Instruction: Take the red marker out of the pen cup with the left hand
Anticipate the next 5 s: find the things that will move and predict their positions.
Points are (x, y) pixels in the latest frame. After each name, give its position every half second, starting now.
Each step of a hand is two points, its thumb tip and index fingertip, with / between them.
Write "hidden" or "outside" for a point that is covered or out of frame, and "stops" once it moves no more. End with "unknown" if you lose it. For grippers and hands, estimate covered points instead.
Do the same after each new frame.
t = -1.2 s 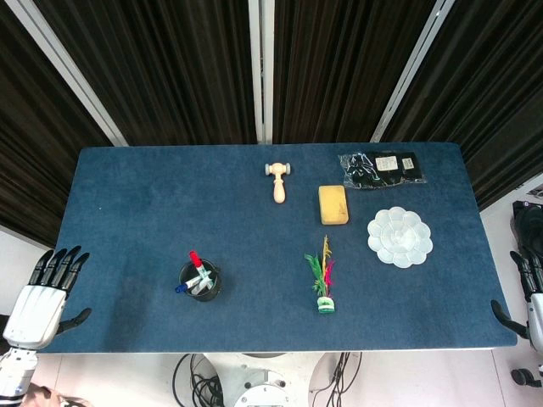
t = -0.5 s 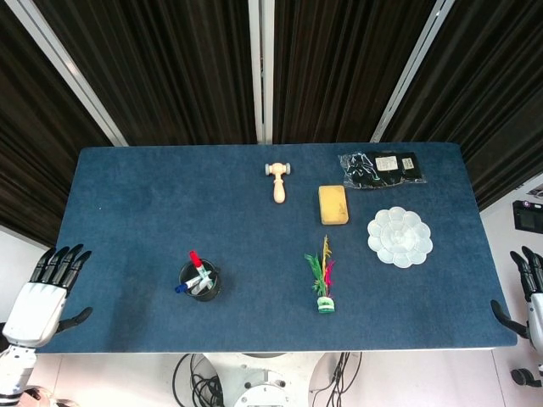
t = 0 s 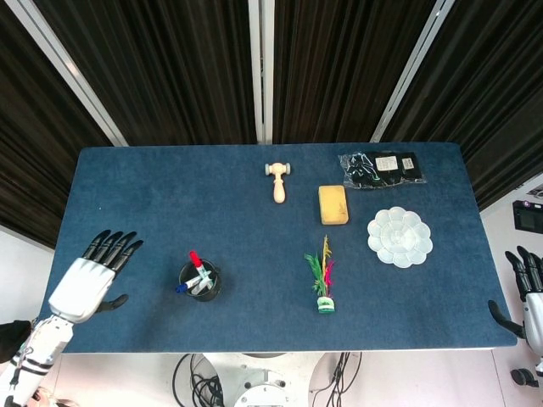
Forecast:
red-capped marker: (201, 269) (201, 269) (201, 269) (201, 269) (201, 269) (201, 269) (202, 271) (200, 274) (206, 257) (205, 229) (198, 221)
left robot hand: (127, 296)/(143, 242) (169, 274)/(188, 232) (183, 268)/(203, 237) (184, 268)/(202, 245) (186, 268)/(199, 251) (187, 268)/(197, 254) (187, 270)/(196, 256) (191, 272)/(199, 259) (194, 251)/(202, 241) (191, 222)/(197, 214) (185, 216)/(190, 208)

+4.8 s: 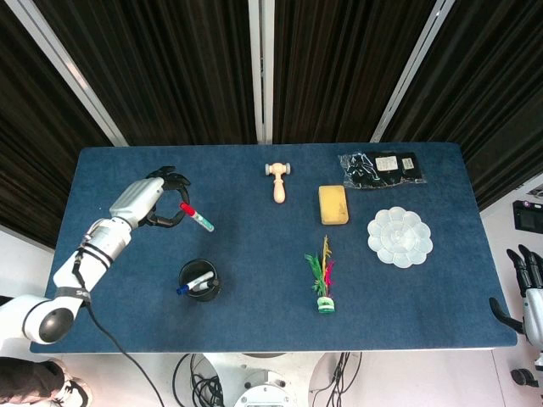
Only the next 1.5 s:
red-capped marker: (197, 217) (199, 226) (182, 220) (185, 219)
left robot hand: (182, 212)/(187, 204) (186, 221)/(192, 210) (171, 223)/(176, 171) (105, 251)/(107, 199)

